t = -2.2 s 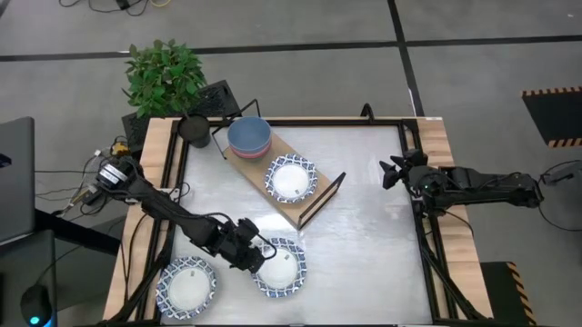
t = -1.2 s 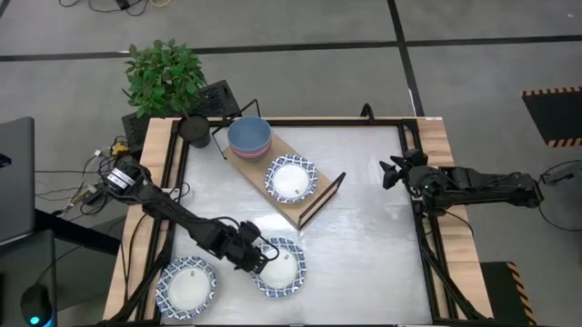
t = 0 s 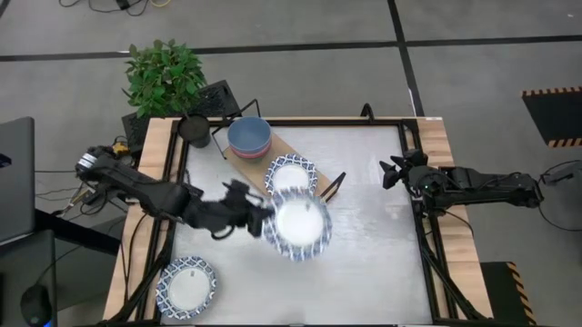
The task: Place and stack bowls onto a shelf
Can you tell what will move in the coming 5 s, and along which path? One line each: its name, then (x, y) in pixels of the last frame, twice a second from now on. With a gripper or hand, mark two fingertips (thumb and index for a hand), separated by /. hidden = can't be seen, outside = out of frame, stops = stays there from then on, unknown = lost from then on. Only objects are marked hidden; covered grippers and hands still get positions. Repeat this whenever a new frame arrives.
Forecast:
blue patterned paper plate: (297, 224) (294, 204) (291, 185) (291, 174) stops
robot's left gripper: (275, 211)/(275, 211) (272, 166)/(272, 166) (275, 162)/(275, 162) (269, 168)/(269, 168) (275, 173)/(275, 173) (273, 170)/(273, 170) (268, 168)/(276, 169) (263, 184)/(273, 189) (246, 227)/(251, 239) (225, 264)/(232, 276) (203, 297)/(210, 309)

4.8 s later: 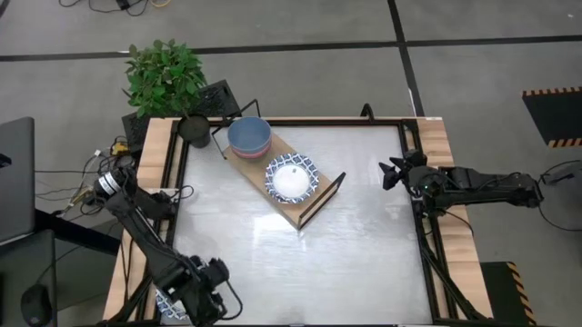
blue patterned paper plate: (186, 287) (186, 287) (186, 287) (186, 287) (185, 286) (188, 284) (193, 281) (198, 272) (220, 247) (265, 202) (280, 167)
robot's left gripper: (212, 289)/(218, 301) (204, 302)/(212, 314) (203, 297)/(212, 309) (202, 295)/(209, 307) (200, 296)/(208, 308) (203, 301)/(204, 304) (204, 304)/(204, 304) (208, 292)/(208, 292) (228, 271)/(228, 271) (255, 227)/(255, 227) (265, 187)/(265, 187)

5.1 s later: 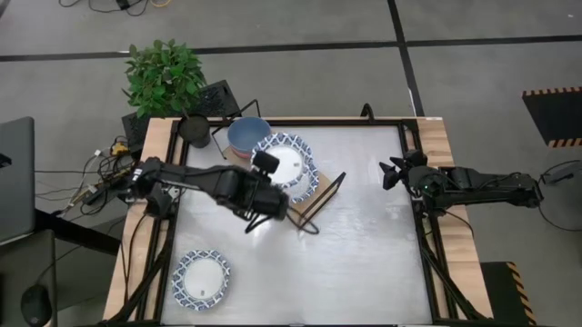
blue patterned paper plate: (282, 161) (294, 157) (293, 164) (293, 171) (293, 178) (294, 180) (294, 175) stops
robot's left gripper: (265, 181)/(265, 181) (277, 174)/(277, 174) (277, 181)/(277, 181) (276, 188)/(276, 188) (277, 192)/(277, 192) (278, 196)/(277, 198) (277, 177)/(273, 186) (277, 198)/(276, 203) (244, 252)/(244, 254) (222, 256)/(222, 268) (208, 247)/(209, 258)

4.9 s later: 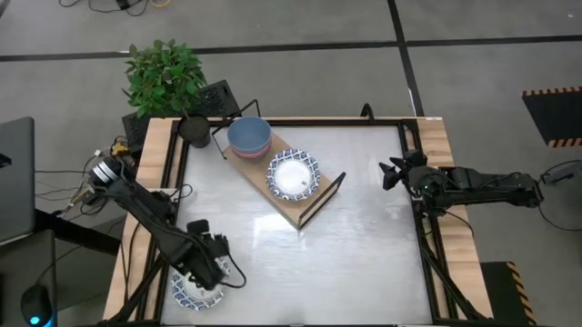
blue patterned paper plate: (201, 280) (201, 280) (206, 278) (232, 272) (263, 251) (277, 187) (289, 160) (295, 173) stops
robot's left gripper: (211, 249)/(213, 260) (206, 249)/(208, 260) (208, 252)/(208, 252) (219, 251)/(219, 251) (241, 237)/(241, 237) (250, 177)/(250, 177) (264, 151)/(264, 151) (273, 164)/(273, 164) (274, 163)/(274, 163) (270, 161)/(277, 163) (270, 159)/(277, 165)

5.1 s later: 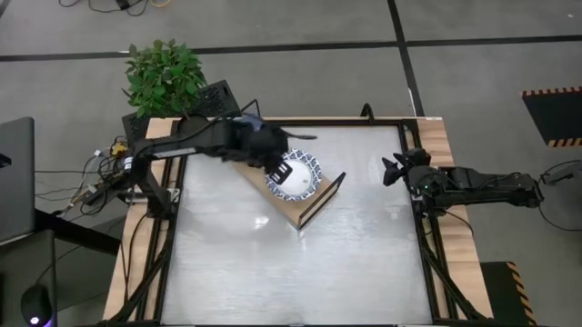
robot's left gripper: (272, 156)/(279, 162) (242, 157)/(251, 166) (228, 180)/(235, 186) (202, 166)/(205, 172) (205, 174)/(208, 179) (216, 202)/(218, 203) (185, 238)/(176, 247) (189, 235)/(182, 245) (199, 242)/(191, 252) (197, 260)/(188, 267) (203, 253)/(195, 261)
robot's right gripper: (382, 159)/(393, 155) (381, 160)/(393, 156) (381, 161)/(393, 156) (381, 161)/(392, 156) (381, 162)/(392, 157) (384, 157)/(395, 153) (372, 155)/(380, 149) (382, 149)/(390, 143) (366, 166)/(373, 158) (360, 174)/(368, 165) (359, 168)/(368, 159)

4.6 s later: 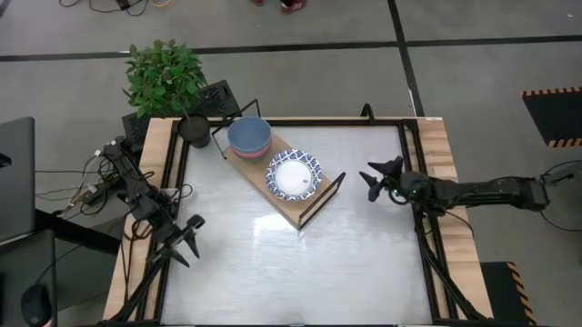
hand on the right: outside outside outside (330, 322)/(344, 312) (331, 319)/(342, 306) (331, 314)/(339, 298) outside outside outside outside outside

